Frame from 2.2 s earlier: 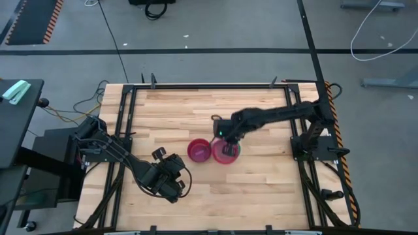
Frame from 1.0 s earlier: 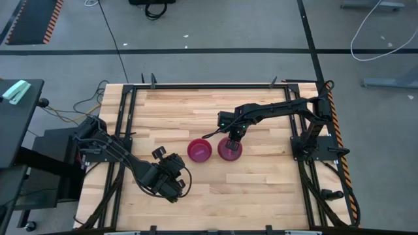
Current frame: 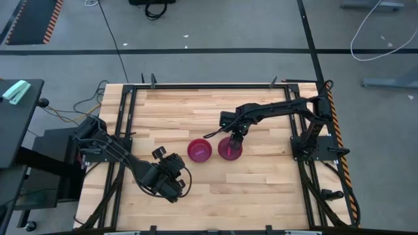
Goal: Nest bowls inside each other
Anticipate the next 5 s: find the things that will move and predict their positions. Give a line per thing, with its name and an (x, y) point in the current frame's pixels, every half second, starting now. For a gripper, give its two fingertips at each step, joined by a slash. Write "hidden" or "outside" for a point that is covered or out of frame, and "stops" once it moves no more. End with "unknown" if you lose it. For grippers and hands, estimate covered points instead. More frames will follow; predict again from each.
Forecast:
translucent pink bowl: (229, 149) (230, 149) (230, 149) (231, 149) (232, 148) (233, 148) (228, 147) (221, 145) (219, 146) (221, 148) (224, 150)
green bowl: (229, 149) (230, 149) (230, 149) (231, 149) (232, 149) (233, 149) (228, 148) (221, 147) (219, 147) (221, 149) (224, 151)
magenta bowl: (199, 150) (199, 150) (199, 150) (199, 150) (199, 150) (199, 150) (199, 150) (199, 150) (201, 150) (205, 150) (209, 150)
robot's left gripper: (177, 161)/(179, 165) (177, 161)/(180, 164) (178, 161)/(179, 164) (178, 161)/(180, 164) (178, 162)/(180, 164) (178, 162)/(180, 164) (176, 167)/(177, 170) (164, 161)/(165, 162) (173, 155)/(173, 156) (185, 150)/(185, 150) (196, 149)/(196, 149)
robot's right gripper: (236, 140)/(238, 135) (233, 142)/(235, 136) (233, 142)/(235, 137) (234, 145)/(237, 140) (237, 146)/(239, 141) (236, 141)/(236, 140) (231, 139)/(231, 138) (220, 136)/(220, 136) (218, 136)/(218, 136) (220, 139)/(220, 138) (224, 141)/(224, 141)

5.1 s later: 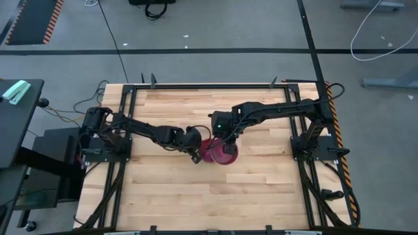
translucent pink bowl: (224, 151) (219, 142) (216, 142) (215, 142) (214, 146) (213, 149) stops
green bowl: (224, 151) (219, 144) (216, 143) (215, 143) (214, 148) (213, 151) stops
robot's left gripper: (198, 148)/(198, 149) (179, 144)/(179, 144) (174, 134)/(174, 134) (173, 122)/(174, 123) (174, 116)/(174, 117) (174, 117)/(174, 117) (174, 116)/(175, 117) (179, 123)/(180, 123) (192, 125)/(192, 126) (192, 136)/(193, 137) (191, 146)/(191, 147)
robot's right gripper: (224, 141)/(224, 141) (220, 134)/(221, 134) (217, 134)/(217, 134) (216, 135)/(216, 134) (213, 139)/(213, 139) (214, 141)/(214, 140) (215, 140)/(215, 137) (218, 127)/(218, 124) (233, 140)/(233, 136) (251, 156)/(250, 152) (255, 165)/(253, 162)

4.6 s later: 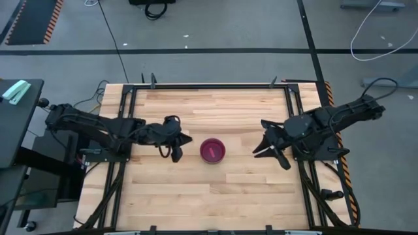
robot's left gripper: (192, 139)/(192, 140) (191, 148)/(191, 149) (194, 181)/(194, 182) (206, 183)/(205, 184) (203, 150)/(203, 152) (178, 133)/(178, 133) (159, 126)/(159, 127) (141, 118)/(141, 119) (141, 124)/(141, 124) (148, 130)/(148, 131) (156, 135)/(156, 136)
robot's right gripper: (255, 158)/(253, 154) (255, 169)/(253, 165) (269, 185)/(265, 181) (276, 188)/(272, 185) (294, 180)/(289, 178) (326, 165)/(320, 163) (338, 156)/(332, 153) (340, 154)/(334, 151) (323, 158)/(317, 156) (316, 163)/(311, 160) (311, 166)/(306, 164)

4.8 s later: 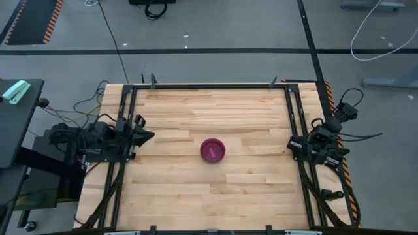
robot's left gripper: (154, 134)/(154, 135) (159, 138)/(159, 139) (162, 141)/(162, 142) stops
robot's right gripper: (313, 165)/(308, 162) (303, 172)/(298, 170) (291, 169)/(287, 166) (271, 161)/(268, 158) (268, 156)/(266, 153) stops

